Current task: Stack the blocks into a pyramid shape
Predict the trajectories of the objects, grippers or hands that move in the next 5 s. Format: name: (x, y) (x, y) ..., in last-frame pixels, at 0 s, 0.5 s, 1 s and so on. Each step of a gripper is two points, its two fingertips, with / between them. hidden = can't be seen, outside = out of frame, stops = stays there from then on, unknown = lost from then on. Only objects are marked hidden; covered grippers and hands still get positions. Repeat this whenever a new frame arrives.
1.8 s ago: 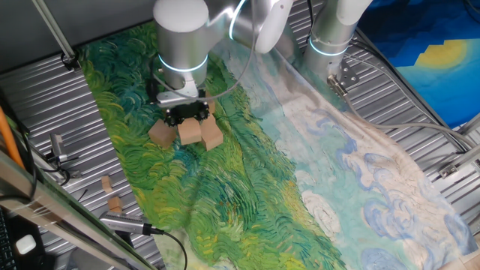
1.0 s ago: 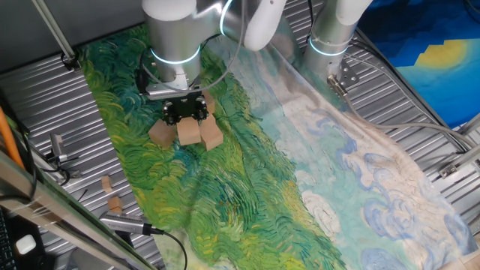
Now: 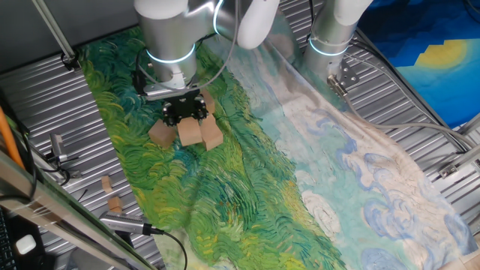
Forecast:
light wooden cube: (189, 131) (199, 133) (203, 132) (209, 127) (212, 122) (212, 120) stops
gripper: (198, 124)/(179, 128) (208, 127)/(189, 131) (211, 124)/(192, 130) (219, 119)/(201, 124) (219, 115)/(201, 121) (218, 112)/(201, 118) stops

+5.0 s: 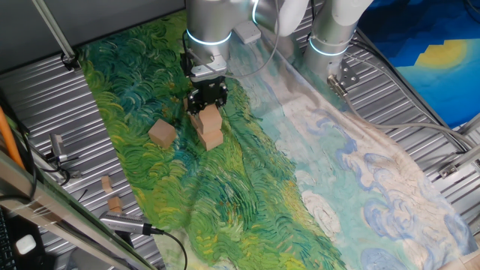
gripper: (216, 112)/(199, 118) (216, 112)/(199, 118) (216, 112)/(199, 118) (217, 112)/(197, 118) (219, 108)/(196, 116) (223, 102)/(197, 110) (223, 102)/(196, 111) (223, 102)/(196, 110) (223, 102)/(196, 110) (224, 104)/(199, 111) (238, 102)/(215, 105)

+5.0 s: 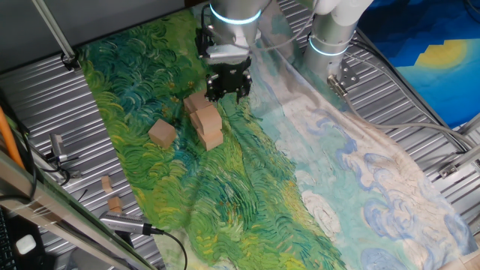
gripper: (238, 102)/(215, 105) (229, 107)/(220, 108) (215, 113)/(215, 113) stops

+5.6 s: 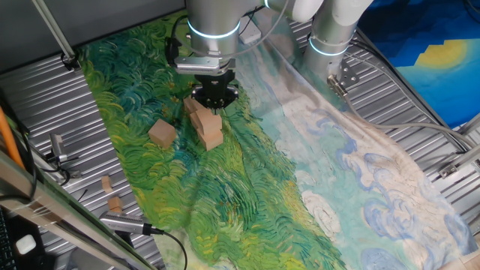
gripper: (213, 111)/(213, 111) (181, 117)/(181, 117) (155, 125)/(155, 125) (155, 127)/(155, 127) (159, 130)/(154, 132) (166, 131)/(149, 139) (168, 128)/(149, 143) (171, 126)/(155, 142) stops

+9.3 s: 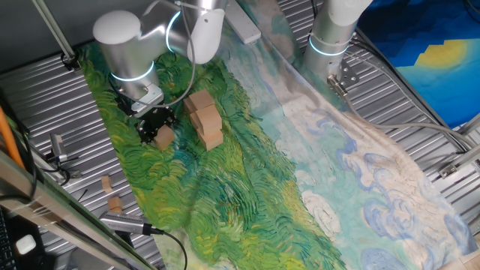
brown wooden cube: (163, 137) (163, 137) (163, 137) (163, 137) (162, 138) (162, 138) (165, 134) (174, 124) (179, 115) (189, 107) (196, 103)
gripper: (171, 129)/(152, 145) (171, 129)/(153, 145) (171, 129)/(153, 145) (171, 129)/(153, 145) (169, 132)/(155, 143) (169, 132)/(153, 141) (173, 129)/(156, 136) (182, 118)/(164, 125) (189, 108)/(171, 115) (199, 101)/(181, 107) (206, 98)/(188, 103)

